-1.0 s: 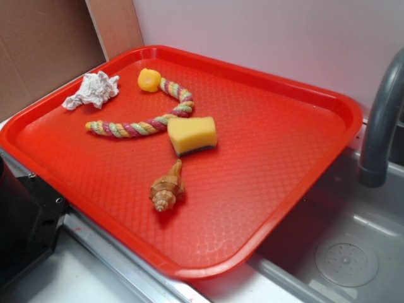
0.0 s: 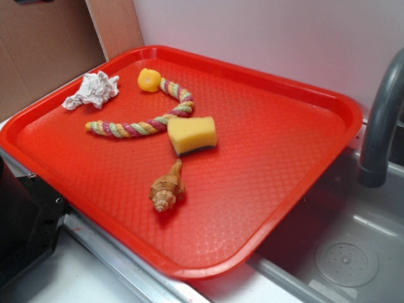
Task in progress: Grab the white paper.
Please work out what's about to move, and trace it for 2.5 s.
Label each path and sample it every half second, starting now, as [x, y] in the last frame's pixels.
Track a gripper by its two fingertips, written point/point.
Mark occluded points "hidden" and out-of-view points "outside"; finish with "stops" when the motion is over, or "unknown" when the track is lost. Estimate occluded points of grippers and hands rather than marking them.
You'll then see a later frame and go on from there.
robot's right gripper: outside [31, 36]/[86, 25] [59, 65]/[106, 54] [78, 88]/[121, 80] [90, 97]/[121, 92] [102, 95]/[115, 93]

